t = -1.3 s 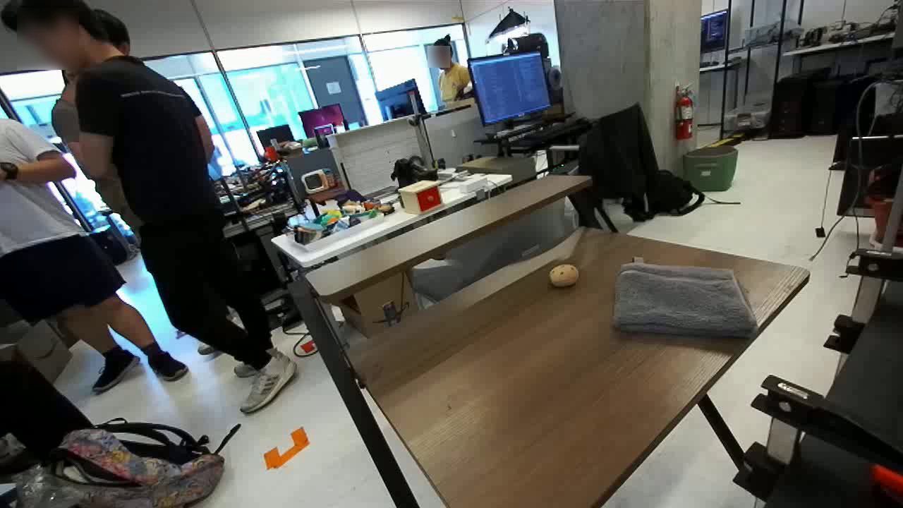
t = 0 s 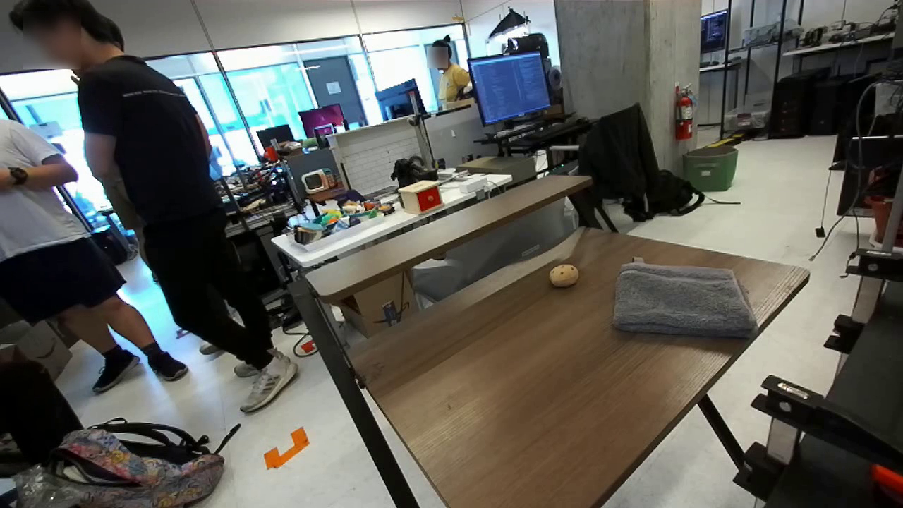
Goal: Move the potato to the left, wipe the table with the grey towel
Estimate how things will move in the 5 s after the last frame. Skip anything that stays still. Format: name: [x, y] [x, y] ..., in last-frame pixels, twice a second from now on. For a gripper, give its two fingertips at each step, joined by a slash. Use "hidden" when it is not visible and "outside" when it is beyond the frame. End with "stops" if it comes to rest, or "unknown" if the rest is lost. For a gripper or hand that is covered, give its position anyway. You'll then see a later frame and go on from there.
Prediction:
gripper: outside outside outside [812, 31]/[738, 45] [794, 72]/[744, 83] [788, 80]/[740, 93] [741, 125]/[694, 143] [643, 177]/[594, 183] [639, 175]/[590, 181] [607, 196]/[561, 202] [581, 251]/[537, 257]

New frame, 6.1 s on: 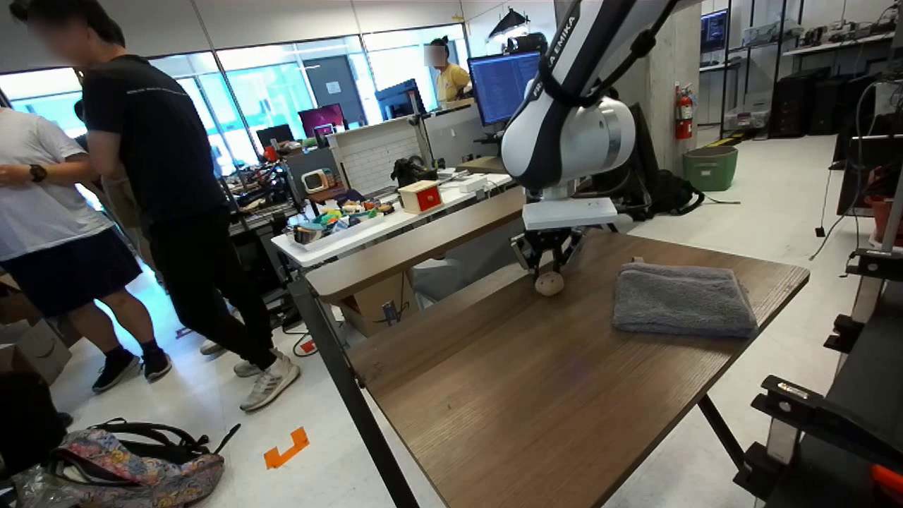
small tan potato: [549, 284] [550, 287] [549, 289] [551, 289] [552, 289] [554, 288] [534, 285] [464, 282] [456, 305] stops
gripper: [557, 280]/[538, 282] [555, 283]/[528, 286] [556, 282]/[511, 290] [575, 272]/[530, 286] [583, 275]/[537, 288] [572, 293]/[544, 299] [543, 290]/[534, 292] [463, 286]/[457, 286] [453, 307]/[447, 306] [465, 314]/[439, 314] [513, 261]/[467, 271]

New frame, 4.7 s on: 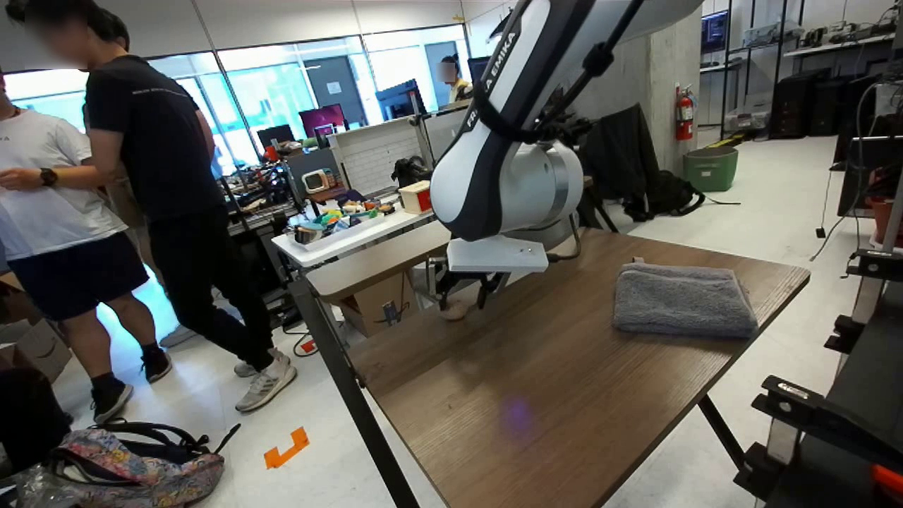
folded grey towel: [681, 301] [681, 301] [681, 301] [681, 301] [678, 298] [667, 281] [656, 265] [641, 265] [636, 265] [640, 265] [644, 258]
gripper: [478, 305]/[445, 307] [529, 237]/[484, 250] [640, 204]/[591, 227] [691, 267]/[642, 289] [684, 285]/[633, 300] [695, 249]/[647, 256] [666, 240]/[620, 245] [630, 217]/[581, 230] [669, 238]/[619, 254] [669, 255]/[621, 269] [695, 261]/[645, 270]

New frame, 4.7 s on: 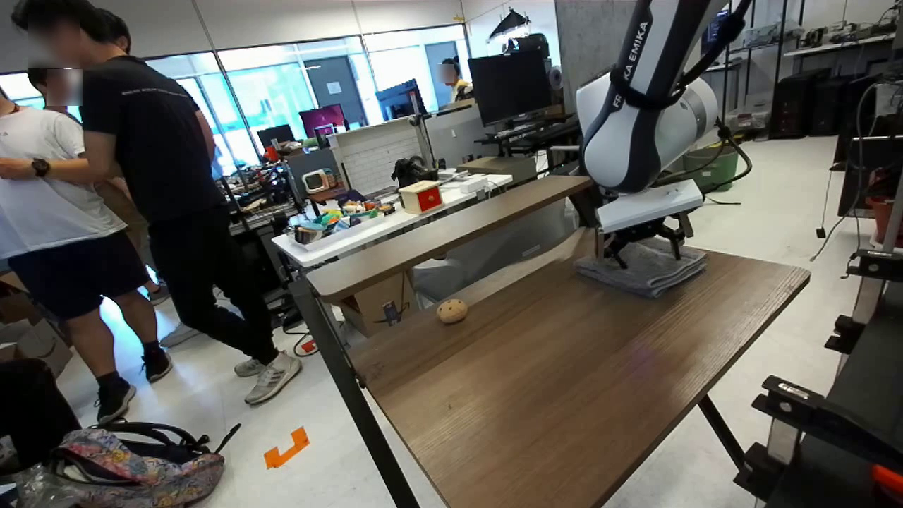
folded grey towel: [642, 265] [645, 255] [591, 259] [582, 286] [650, 281] [689, 270] [657, 278] [607, 323] [583, 368] [572, 384] [549, 391]
gripper: [675, 256]/[626, 270] [686, 260]/[637, 264] [613, 265]/[572, 257] [607, 301]/[559, 301] [678, 286]/[625, 301] [745, 258]/[690, 277] [695, 271]/[643, 285] [640, 322]/[587, 340] [621, 371]/[565, 395] [619, 380]/[563, 408] [595, 392]/[535, 415]

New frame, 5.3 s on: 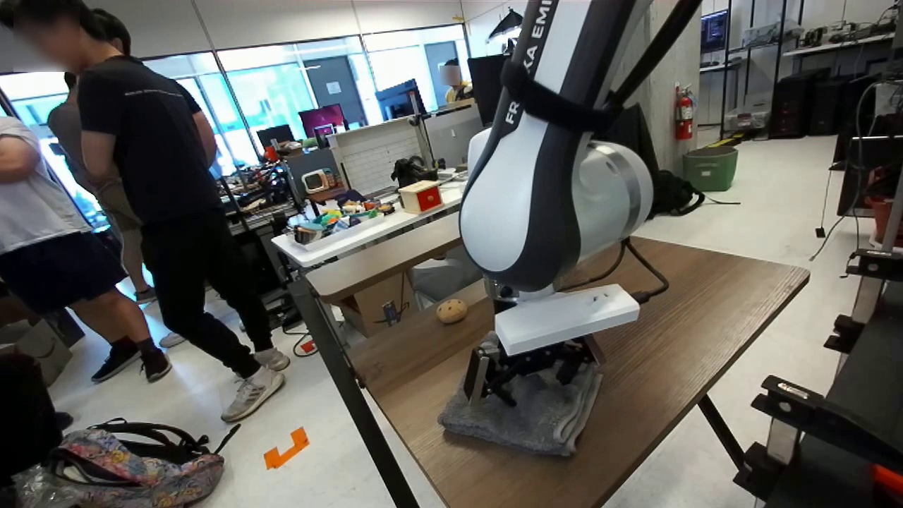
folded grey towel: [525, 401] [532, 361] [546, 362] [536, 413] [546, 426] [628, 348] [672, 309] [668, 309] [700, 274] [685, 276] [650, 302]
gripper: [571, 398]/[511, 420] [573, 359]/[516, 367] [595, 356]/[538, 364] [578, 433]/[513, 457] [592, 426]/[526, 448] [682, 348]/[620, 361] [716, 320]/[653, 326] [708, 320]/[645, 325] [743, 286]/[682, 287] [722, 292]/[664, 291] [686, 319]/[628, 321]

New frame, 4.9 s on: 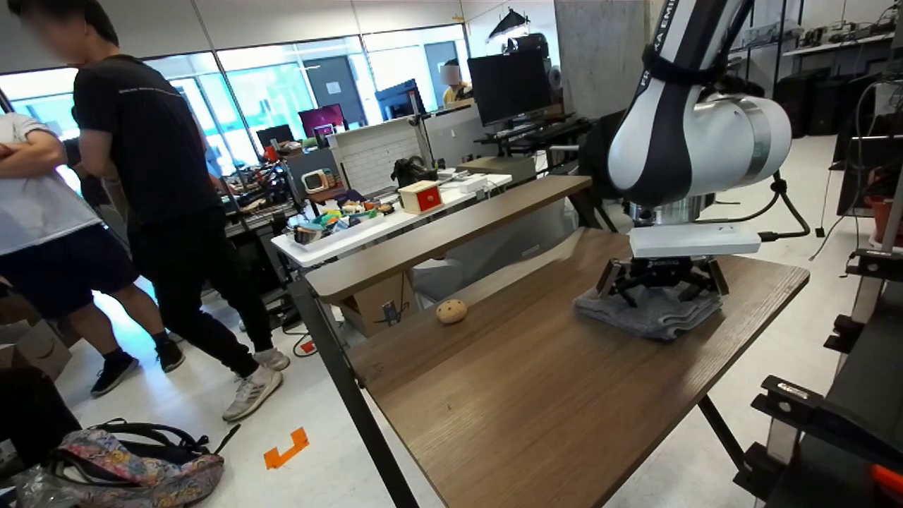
folded grey towel: [650, 306] [650, 278] [632, 278] [596, 295] [614, 263] [597, 260] [546, 282] [561, 301] [620, 315] [637, 303] [654, 292]
gripper: [688, 319]/[630, 321] [688, 289]/[635, 284] [665, 294]/[613, 288] [625, 312]/[573, 307] [652, 271]/[606, 263] [628, 270]/[585, 262] [571, 291]/[527, 284] [591, 306]/[542, 303] [674, 342]/[616, 350] [693, 357]/[636, 373] [707, 300]/[651, 307]

